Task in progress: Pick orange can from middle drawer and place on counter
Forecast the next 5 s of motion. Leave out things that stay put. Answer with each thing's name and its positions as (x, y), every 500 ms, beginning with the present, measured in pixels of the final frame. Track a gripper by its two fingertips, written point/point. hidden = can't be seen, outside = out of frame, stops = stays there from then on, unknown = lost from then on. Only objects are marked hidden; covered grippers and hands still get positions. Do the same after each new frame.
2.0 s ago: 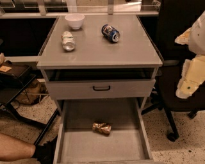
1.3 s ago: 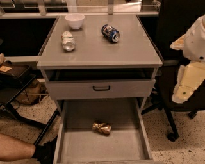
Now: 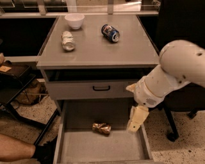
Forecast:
robot gripper: (126, 88)/(130, 132) (120, 91)/(122, 132) (114, 94)/(114, 133) (113, 99)/(112, 135) (111, 106)/(110, 140) (111, 107)/(109, 141) (111, 109)/(108, 142) (109, 112)/(105, 144) (107, 114)/(102, 145) (105, 116)/(101, 146) (103, 115)/(99, 145)

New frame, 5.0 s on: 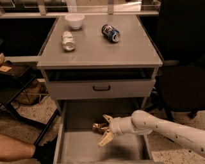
crushed orange can: (102, 128) (102, 128) (102, 128) (102, 128) (102, 128) (101, 128) (101, 128) (100, 125) (99, 121) (97, 116) (92, 106)
robot gripper: (103, 115)/(99, 145) (99, 113)/(95, 142) (98, 112)/(94, 141) (100, 112)/(95, 140) (101, 115)/(96, 137) (100, 118)/(97, 134) (100, 121)/(97, 130) (99, 118)/(97, 128) (98, 115)/(96, 125) (96, 109)/(94, 120) (91, 99)/(88, 111)

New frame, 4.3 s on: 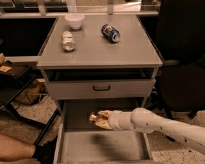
crushed orange can: (99, 119) (93, 109) (88, 99) (84, 92) (84, 91) (79, 75) (72, 48) (67, 26) (69, 25) (74, 28) (78, 31)
robot gripper: (98, 113)/(95, 123) (93, 102)/(90, 114) (87, 92)/(85, 106) (83, 84)/(81, 99) (83, 83)/(81, 98) (78, 66)/(77, 82) (71, 37)/(70, 56) (67, 14)/(65, 35) (69, 13)/(68, 35) (73, 17)/(72, 37) (78, 21)/(76, 39)

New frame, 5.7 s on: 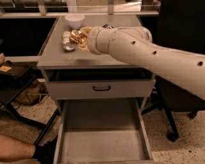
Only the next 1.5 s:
crushed orange can: (81, 37) (81, 37) (81, 43) (81, 48)
robot gripper: (80, 29)/(79, 46) (80, 29)/(79, 46) (80, 30)/(78, 49) (80, 30)/(77, 52)

